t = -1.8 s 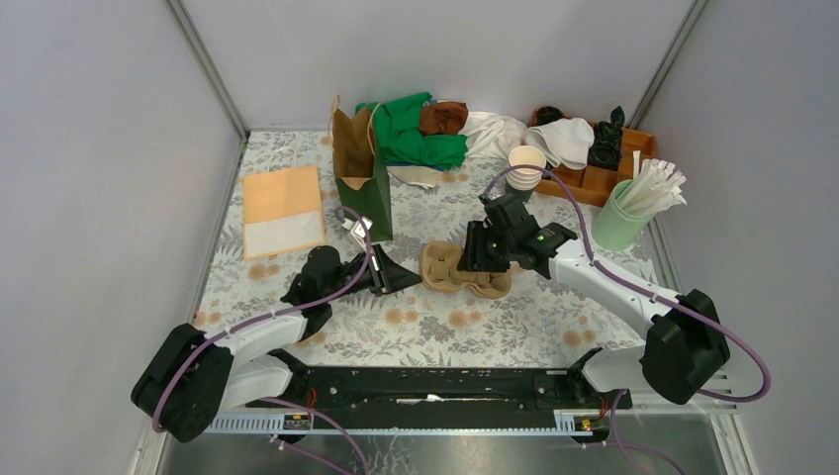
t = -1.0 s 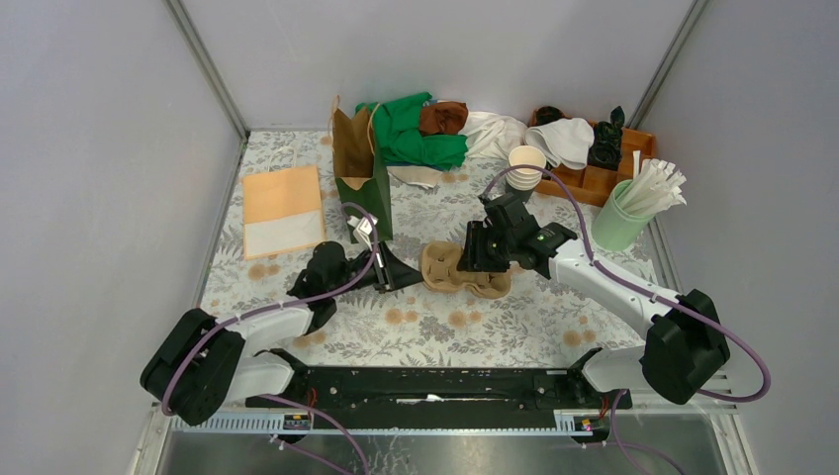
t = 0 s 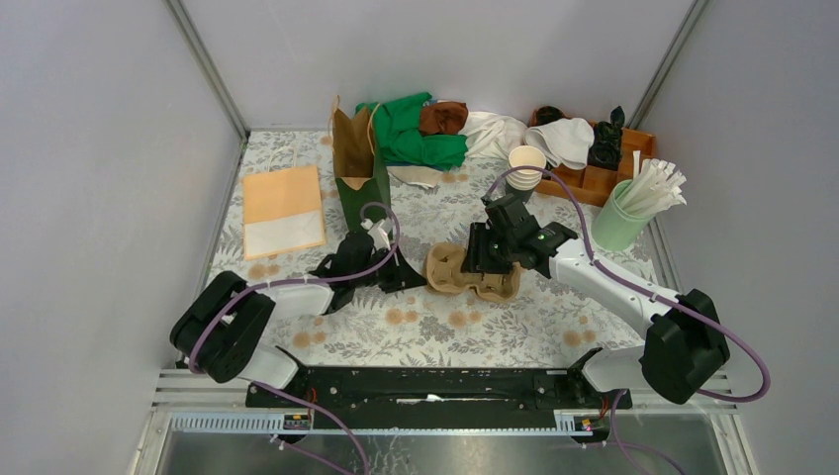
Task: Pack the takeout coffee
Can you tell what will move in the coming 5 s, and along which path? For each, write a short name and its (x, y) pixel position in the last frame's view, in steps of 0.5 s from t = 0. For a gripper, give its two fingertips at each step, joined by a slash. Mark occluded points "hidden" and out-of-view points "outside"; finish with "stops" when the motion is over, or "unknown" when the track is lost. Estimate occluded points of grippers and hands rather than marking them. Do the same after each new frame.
brown pulp cup carrier: (473, 272) (465, 278) (459, 282) (456, 280) (453, 278) (451, 273) (451, 273) (456, 269) (495, 254) (511, 251) (499, 245)
brown pulp cup carrier: (473, 273) (465, 279) (459, 283) (456, 282) (453, 279) (451, 276) (451, 276) (456, 271) (462, 259) (484, 235) (490, 228)
left gripper: (427, 285)/(426, 279) (419, 288)/(419, 284) (413, 289)/(413, 284) (409, 286)/(409, 280) (406, 284)/(406, 277) (405, 282)/(405, 276) (405, 282)/(405, 276) (410, 282)/(409, 278) (422, 273)/(420, 269) (448, 248)/(447, 243) (422, 244)/(425, 235)
right gripper: (463, 273)/(468, 257) (457, 281)/(461, 265) (454, 287)/(457, 271) (454, 290)/(457, 272) (453, 291)/(453, 266) (447, 289)/(445, 249) (438, 289)/(431, 252) (450, 281)/(444, 257) (490, 275)/(487, 241) (505, 275)/(503, 239) (498, 269)/(496, 236)

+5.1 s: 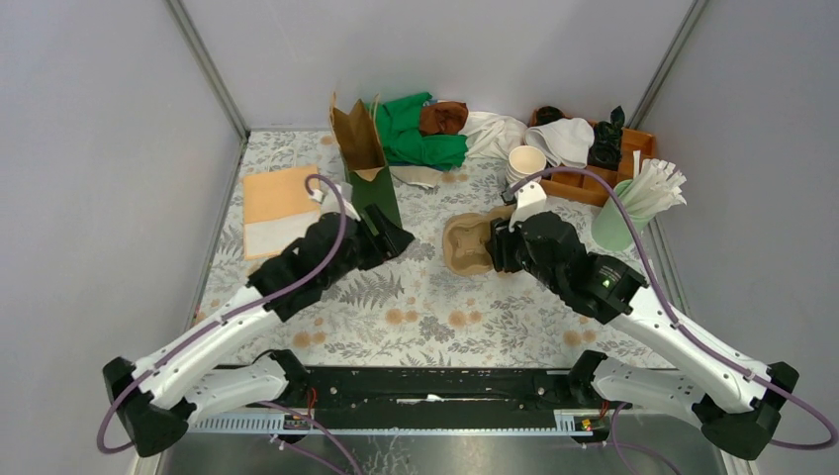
green paper bag: (366, 167) (368, 172) (367, 178) (367, 190) (372, 234) (397, 252) (419, 268) stops
brown pulp cup carrier: (493, 243) (473, 235) (471, 236) (465, 233) (444, 207) (424, 213) (406, 221) (406, 233) (407, 226) (404, 217) (407, 218)
left gripper: (409, 245)/(413, 235) (367, 166)/(347, 120) (357, 166)/(345, 139) (352, 175)/(349, 165) (373, 220)/(374, 214) (369, 234)/(371, 225) (366, 244)/(369, 233) stops
right gripper: (494, 266)/(492, 235) (477, 257)/(466, 236) (476, 259)/(462, 238) (471, 256)/(455, 235) (454, 234)/(432, 216) (431, 234)/(409, 221) (410, 237)/(389, 228) (407, 248)/(386, 243) (408, 238)/(390, 237) (406, 229)/(387, 229) (413, 229)/(395, 229)

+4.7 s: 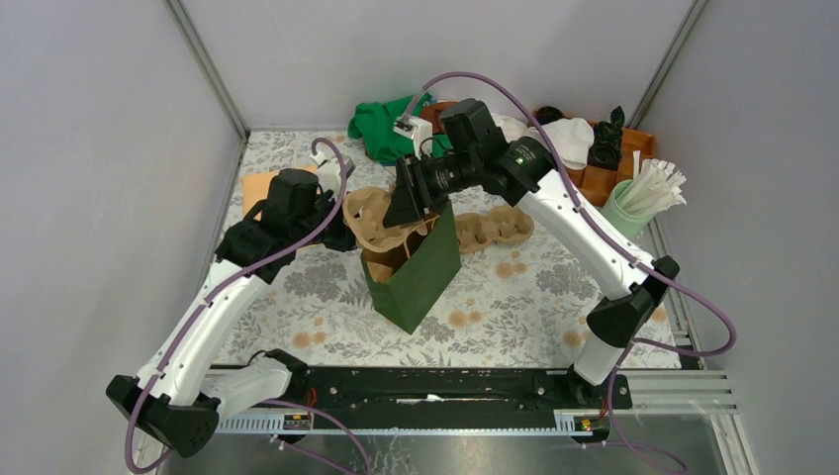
brown pulp cup carrier: (400, 211) (414, 224) (419, 235) (419, 242) (421, 247) (422, 251) (422, 251) (423, 252) (424, 256) (426, 260) (424, 264)
left gripper: (359, 247)/(362, 237) (365, 243)/(366, 235) (372, 238)/(374, 231) (376, 236)/(379, 230) (380, 237)/(382, 231) (384, 234)/(387, 227) (387, 228)/(391, 222) stops
right gripper: (402, 223)/(384, 223) (422, 234)/(405, 234) (430, 243)/(413, 235) (432, 250)/(415, 238) (433, 258)/(415, 243) (434, 263)/(416, 247) (435, 263)/(416, 247) (435, 265)/(416, 248) (434, 268)/(415, 251) (434, 270)/(414, 255) (433, 274)/(413, 258)

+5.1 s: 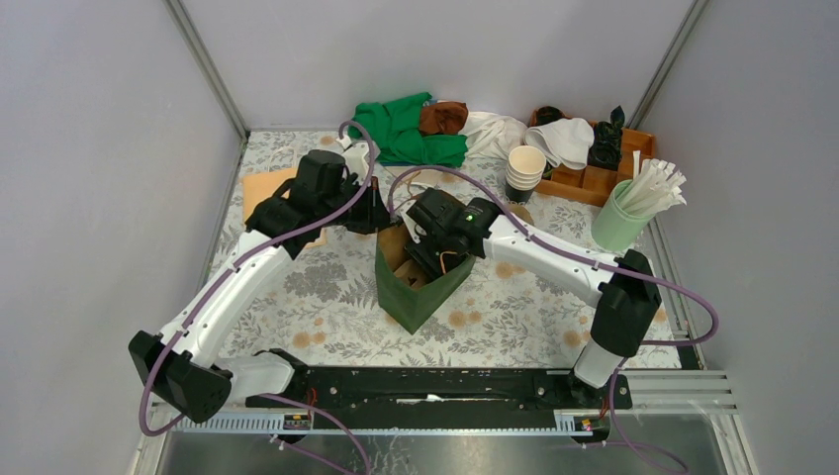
right gripper: (433, 276)/(413, 260) (431, 279)/(411, 263) (427, 283)/(409, 268) (426, 284)/(407, 269) (424, 285)/(405, 267) (423, 284)/(401, 262) (422, 283)/(398, 258) (430, 280)/(402, 247) (436, 270)/(417, 242) (435, 236)/(417, 213) (465, 207)/(447, 203)

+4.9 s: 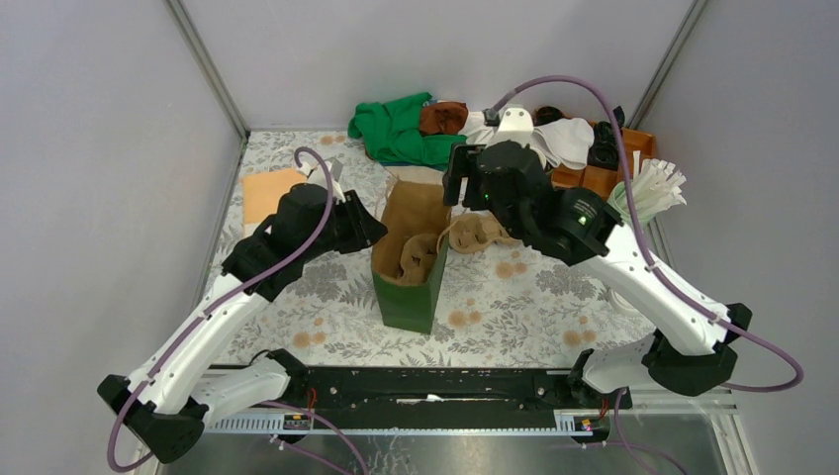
left gripper: (383, 236)/(387, 230) (390, 215)/(396, 203) (391, 214)/(396, 206) (385, 212)/(390, 203) (384, 213)/(388, 203) (385, 215)/(389, 206) (385, 217)/(389, 209) (382, 215)/(386, 206) (379, 221)/(383, 212) (386, 204)/(371, 170) (395, 194)/(379, 154)
right gripper: (465, 206)/(447, 202) (464, 216)/(448, 211) (459, 204)/(442, 199) (451, 174)/(433, 169) (444, 189)/(425, 185) (437, 219)/(417, 215) (431, 249)/(410, 246) (436, 264)/(415, 265) (422, 240)/(398, 241) (432, 242)/(412, 242) (436, 237)/(419, 236)

